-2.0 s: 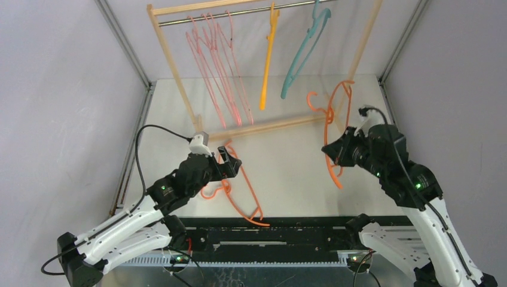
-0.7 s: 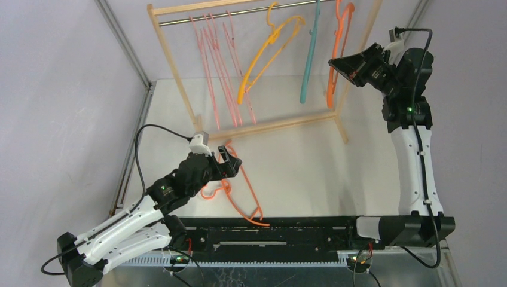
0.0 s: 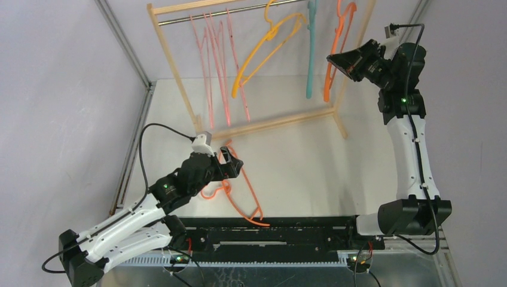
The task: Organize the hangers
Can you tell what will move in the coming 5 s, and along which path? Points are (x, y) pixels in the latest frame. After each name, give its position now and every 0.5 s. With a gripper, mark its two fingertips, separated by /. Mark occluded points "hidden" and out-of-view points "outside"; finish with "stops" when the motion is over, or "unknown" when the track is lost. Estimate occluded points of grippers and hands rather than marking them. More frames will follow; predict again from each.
orange plastic hanger: (337, 45) (332, 48) (332, 48) (332, 47) (333, 44) (328, 46) (323, 47) (322, 45) (327, 40) (330, 38) (331, 37)
teal plastic hanger: (311, 46) (312, 47) (312, 47) (311, 47) (310, 46) (304, 47) (281, 48) (277, 45) (286, 47) stops
robot's right gripper: (328, 57)/(328, 57) (325, 67)/(325, 67) (323, 66)/(323, 66) (327, 64)/(327, 64) (328, 59)/(328, 59) (314, 63)/(314, 63) (313, 68)/(313, 68) (315, 61)/(315, 61) (319, 57)/(319, 57) (323, 52)/(323, 52) (324, 50)/(324, 50)

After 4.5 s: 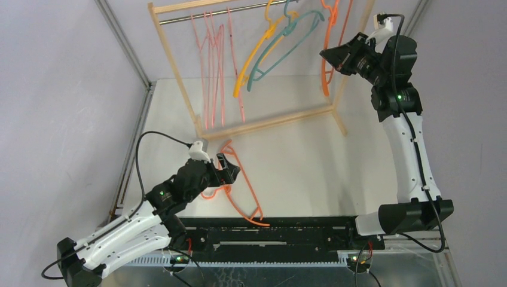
orange plastic hanger: (330, 38) (331, 37) (332, 36) (329, 35) (311, 36) (291, 42) (293, 47) (288, 44) (285, 47) (287, 47) (291, 48)
robot's left gripper: (219, 170)/(238, 168) (217, 171)/(236, 169) (216, 171)/(235, 168) (214, 171)/(233, 168) (214, 171)/(233, 169) (213, 172)/(233, 169) (217, 167)/(238, 165) (220, 166)/(240, 164) (206, 171)/(226, 166) (196, 170)/(216, 163) (196, 170)/(216, 163)
robot's right gripper: (323, 52)/(323, 52) (324, 50)/(324, 50) (325, 50)/(325, 50) (326, 47)/(326, 47) (296, 54)/(296, 54) (280, 68)/(288, 69) (309, 82)/(329, 81) (270, 175)/(286, 164) (235, 200)/(249, 187) (231, 215)/(242, 205) (239, 208)/(242, 206)

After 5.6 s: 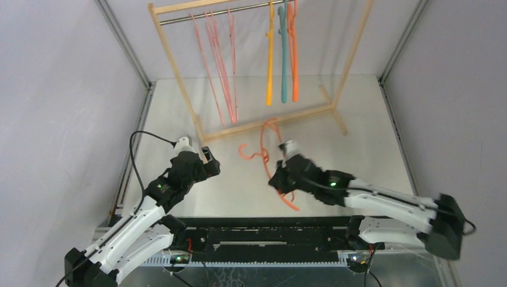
orange plastic hanger: (273, 163) (317, 139) (320, 137) (323, 135) (323, 143) (326, 128) (327, 91) (325, 47) (321, 40) stops
robot's left gripper: (197, 169)/(218, 163) (199, 163)/(220, 157) (200, 161)/(221, 156) (201, 161)/(221, 155) (201, 160)/(222, 154) (203, 160)/(223, 154) (204, 159)/(224, 154) stops
robot's right gripper: (271, 182)/(271, 182) (311, 153)/(311, 153) (317, 138)/(317, 138) (319, 149)/(319, 149) (315, 160)/(315, 160) (326, 147)/(326, 147) (317, 103)/(317, 103) (321, 59)/(321, 59) (317, 49)/(317, 49) (313, 47)/(319, 54) (315, 74)/(331, 79)

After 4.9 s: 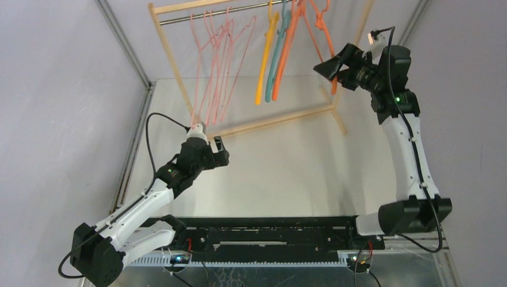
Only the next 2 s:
orange plastic hanger: (322, 39) (320, 41) (316, 41) (314, 40) (311, 41)
robot's right gripper: (315, 67)/(330, 74) (313, 120)/(335, 118) (326, 143)/(348, 143) (338, 133)/(361, 139) (339, 133)/(361, 142)

